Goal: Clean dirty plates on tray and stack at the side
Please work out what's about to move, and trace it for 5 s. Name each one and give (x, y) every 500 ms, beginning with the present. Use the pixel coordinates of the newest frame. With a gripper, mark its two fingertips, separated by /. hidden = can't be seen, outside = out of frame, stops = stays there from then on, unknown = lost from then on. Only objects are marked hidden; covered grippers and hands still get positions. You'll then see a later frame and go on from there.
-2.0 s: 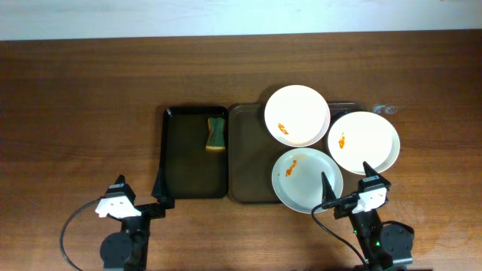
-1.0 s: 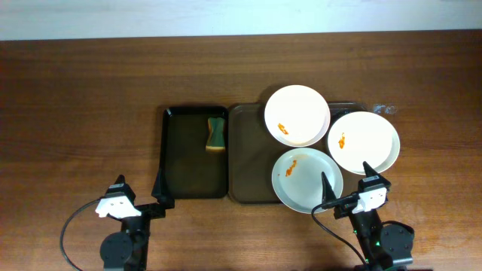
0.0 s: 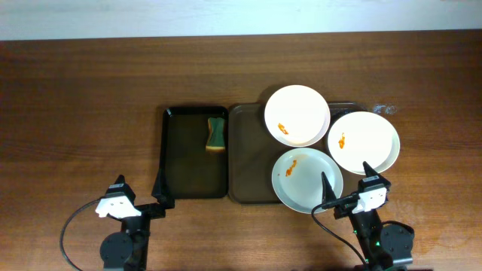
green and yellow sponge: (215, 134) (215, 134) (215, 134) (215, 134) (215, 134) (215, 134) (215, 134) (215, 135) (211, 140) (208, 142) (206, 142)
robot's left gripper: (121, 178)/(159, 172) (121, 178)/(159, 172) (121, 178)/(159, 172) (120, 177)/(158, 172) (114, 159)/(165, 167) (175, 132)/(198, 128) (183, 119)/(208, 120) (200, 138)/(220, 139) (190, 148)/(208, 148) (193, 124)/(216, 126) (203, 130)/(207, 131)

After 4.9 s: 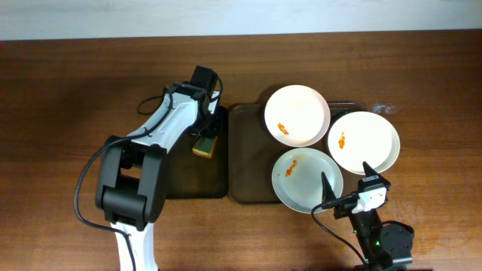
green and yellow sponge: (207, 142) (203, 143) (203, 143) (203, 146) (203, 147) (203, 147) (203, 147) (198, 150) (194, 152) (183, 136) (187, 133)
pale blue plate: (307, 180) (307, 180) (307, 180) (307, 180) (307, 180) (305, 182) (302, 186) (298, 181) (297, 178) (294, 178) (291, 171)
robot's left gripper: (205, 129)/(211, 130) (194, 129)/(212, 131) (194, 127)/(221, 129) (206, 130)/(207, 130) (190, 133)/(222, 135) (190, 133)/(222, 135) (195, 133)/(216, 134) (190, 142)/(205, 143) (196, 145)/(196, 145) (186, 127)/(186, 127) (189, 123)/(189, 123)
robot's right gripper: (324, 174)/(362, 164) (324, 174)/(362, 164) (320, 176)/(357, 165) (323, 177)/(359, 170) (338, 197)/(353, 204) (332, 199)/(343, 206) (336, 190)/(336, 190) (332, 184)/(332, 184) (330, 180)/(330, 180) (329, 177)/(329, 177) (325, 174)/(326, 174)

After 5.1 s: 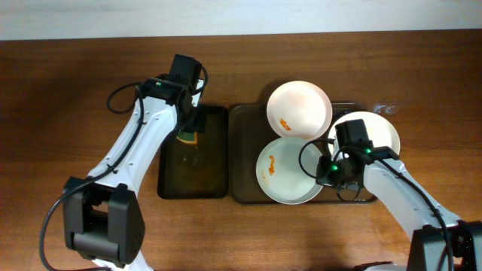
green and yellow sponge: (188, 132) (191, 131) (247, 151) (256, 158) (259, 158) (246, 132) (250, 133) (265, 151) (270, 165) (241, 160) (211, 155)
robot's left gripper: (190, 122)/(190, 122) (194, 120)/(194, 120) (251, 142)/(251, 142) (263, 150)/(263, 150) (269, 159)/(269, 159) (283, 158)/(283, 158) (203, 128)/(203, 128) (280, 151)/(280, 151) (279, 164)/(279, 164) (260, 154)/(260, 154) (202, 137)/(202, 137)

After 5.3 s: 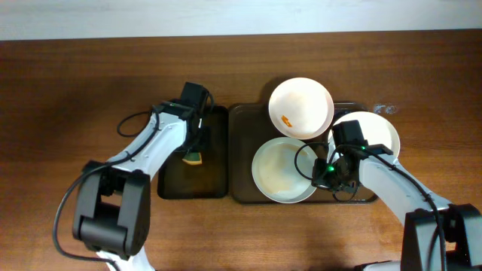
pale blue plate: (285, 170) (285, 162) (277, 145) (335, 144) (445, 138) (447, 140) stops
pinkish white plate: (301, 108) (301, 111) (301, 111) (301, 112) (300, 112) (300, 112) (299, 111) (291, 111) (278, 138) (268, 160) (268, 160)
robot's left gripper: (192, 144)/(192, 144) (181, 142)/(205, 142) (181, 142)/(208, 142) (181, 142)/(208, 142) (182, 143)/(210, 143) (184, 142)/(212, 142) (185, 142)/(213, 142) (183, 143)/(214, 143) (182, 141)/(213, 141) (191, 135)/(201, 135) (186, 145)/(204, 145)
robot's right gripper: (316, 181)/(317, 181) (326, 158)/(326, 158) (295, 145)/(295, 145) (356, 129)/(356, 129) (480, 160)/outside (339, 122)/(359, 122) (327, 94)/(339, 92) (321, 103)/(322, 103) (304, 157)/(306, 158) (303, 167)/(314, 168) (306, 166)/(321, 168)

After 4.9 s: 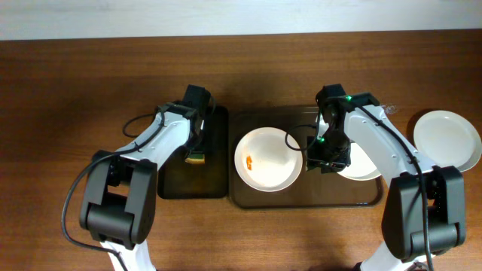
robot's left gripper: (181, 145)/(209, 145) (181, 144)/(210, 144) (181, 144)/(210, 144) (180, 143)/(211, 144) (180, 143)/(210, 144) (181, 143)/(210, 144) (181, 145)/(209, 145) (181, 145)/(209, 145) (194, 146)/(194, 146) (191, 133)/(196, 133) (176, 151)/(201, 151)
robot's right gripper: (308, 168)/(321, 169) (293, 154)/(326, 158) (298, 163)/(327, 166) (297, 160)/(328, 164) (298, 165)/(327, 168) (294, 163)/(316, 164) (293, 155)/(300, 155) (298, 155)/(298, 155) (304, 157)/(304, 157) stops

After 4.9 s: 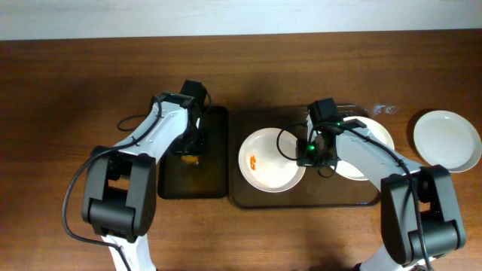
green and yellow sponge: (191, 151) (192, 149) (191, 146) (214, 147) (242, 148) (265, 151) (265, 163) (269, 164) (259, 142) (262, 149) (272, 173)
robot's left gripper: (184, 151)/(194, 151) (181, 134)/(206, 135) (192, 144)/(192, 144) (183, 126)/(183, 126) (201, 116)/(201, 116) (271, 151)/(271, 151) (269, 158)/(269, 158) (274, 162)/(274, 162) (257, 140)/(257, 140) (260, 147)/(260, 147) (274, 166)/(274, 166)
robot's right gripper: (304, 157)/(304, 157) (304, 157)/(304, 157) (304, 157)/(304, 157) (298, 159)/(315, 160) (299, 151)/(324, 153) (304, 156)/(318, 158) (310, 161)/(310, 161) stops

